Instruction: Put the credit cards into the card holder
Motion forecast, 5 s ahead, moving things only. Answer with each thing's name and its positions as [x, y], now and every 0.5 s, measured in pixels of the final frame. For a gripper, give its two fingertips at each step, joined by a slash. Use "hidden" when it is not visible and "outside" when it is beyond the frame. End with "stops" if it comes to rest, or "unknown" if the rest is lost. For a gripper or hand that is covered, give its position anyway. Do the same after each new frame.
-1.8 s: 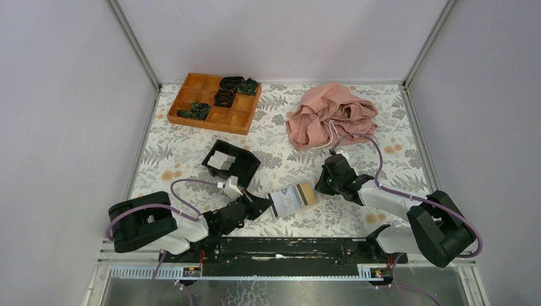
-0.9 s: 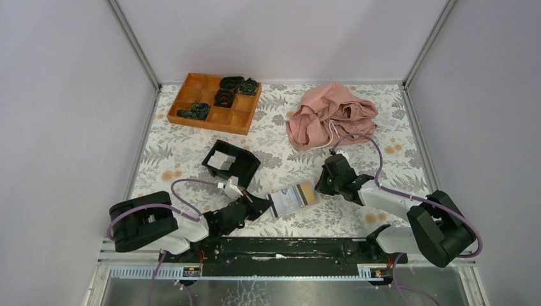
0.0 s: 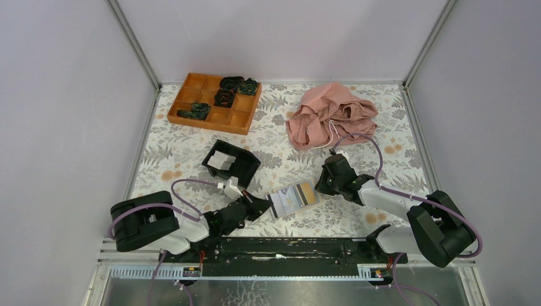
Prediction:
robot's left gripper: [272, 202]/[272, 202] [273, 202]/[273, 202] [278, 200]/[278, 200] [281, 200]/[281, 200] [284, 199]/[284, 199] [280, 190]/[280, 190] [269, 198]/[269, 198] [269, 200]/[269, 200] [271, 198]/[271, 198] stops

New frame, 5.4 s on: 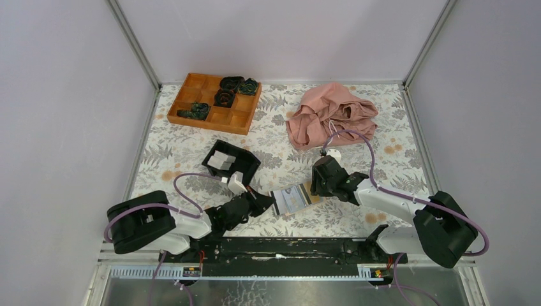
silver credit card with black stripe: [283, 201] [284, 201] [285, 201] [285, 202] [285, 203] [286, 202] [288, 200] [293, 199] [301, 196] [308, 193] [308, 192]
robot's left gripper: [275, 198]/[275, 198] [276, 198]/[276, 198] [276, 198]/[276, 198] [276, 199]/[276, 199] [277, 202]/[277, 202] [275, 202]/[275, 202] [279, 200]/[279, 200] [286, 198]/[286, 198] [296, 192]/[296, 192] [301, 191]/[301, 191] [304, 186]/[304, 186]
robot's right gripper: [311, 189]/[321, 189] [311, 189]/[321, 189] [311, 189]/[321, 189] [311, 189]/[321, 189] [311, 188]/[321, 188] [311, 188]/[321, 188] [312, 188]/[322, 188] [313, 187]/[323, 187] [315, 185]/[326, 186] [319, 183]/[329, 183] [319, 180]/[328, 180]

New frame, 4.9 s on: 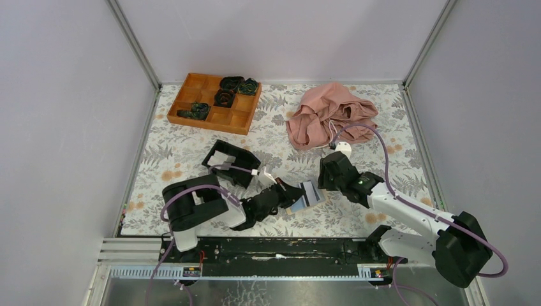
robot's left gripper: [303, 188]/[303, 188] [296, 184]/[296, 184] [289, 192]/[289, 192] [292, 192]/[292, 192] [296, 191]/[296, 191] [294, 194]/[294, 194] [294, 193]/[294, 193] [295, 193]/[295, 193] [296, 193]/[296, 193] [300, 191]/[300, 191] [302, 192]/[303, 191]
robot's right gripper: [319, 180]/[330, 180] [318, 182]/[318, 182] stops

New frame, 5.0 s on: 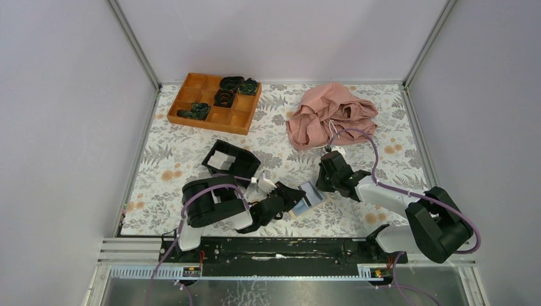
robot's right gripper: [317, 184]/[319, 184] [314, 183]/[327, 183] [310, 194]/[324, 191] [307, 203]/[324, 198] [307, 205]/[324, 199] [312, 201]/[324, 197] [312, 198]/[323, 195] [315, 194]/[318, 193] [316, 191]/[317, 191] [320, 188]/[320, 188] [324, 184]/[324, 184]

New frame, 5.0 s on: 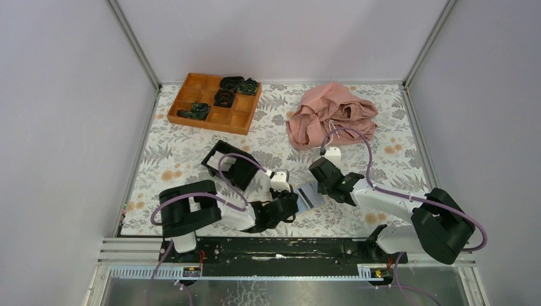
robot's left gripper: [297, 194]/[297, 194] [300, 193]/[300, 193] [301, 192]/[301, 192] [302, 192]/[302, 192] [304, 191]/[304, 191] [306, 191]/[306, 191] [304, 187]/[308, 187] [282, 193]/[284, 193] [279, 198]/[279, 198] [280, 198]/[283, 198] [282, 198]/[286, 197]

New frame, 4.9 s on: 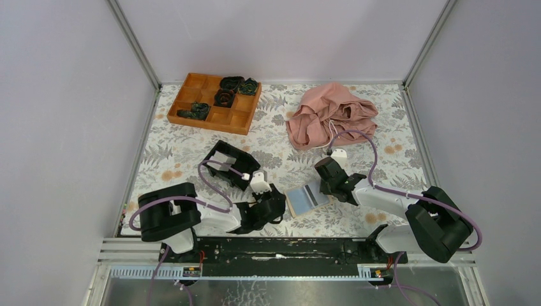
tan card holder with blue sleeves: [308, 199] [309, 197] [314, 194] [315, 193] [319, 190] [323, 189] [325, 188] [326, 188] [325, 189] [322, 191] [318, 193]
robot's left gripper: [281, 198]/[285, 197] [288, 200]/[293, 199] [299, 195]/[304, 194] [306, 193]/[311, 193] [312, 192]/[317, 192] [316, 191]/[321, 191] [316, 191]/[321, 191] [316, 191]/[321, 191] [315, 191]/[321, 191] [309, 192]/[316, 192] [301, 194]/[309, 194]
robot's right gripper: [325, 186]/[325, 186] [323, 185]/[323, 185] [323, 185]/[323, 185] [323, 185]/[323, 185] [330, 186]/[330, 186] [333, 184]/[340, 185] [335, 182]/[342, 184] [339, 185]/[350, 189] [343, 184]/[346, 185] [337, 184]/[337, 184] [323, 187]/[323, 187]

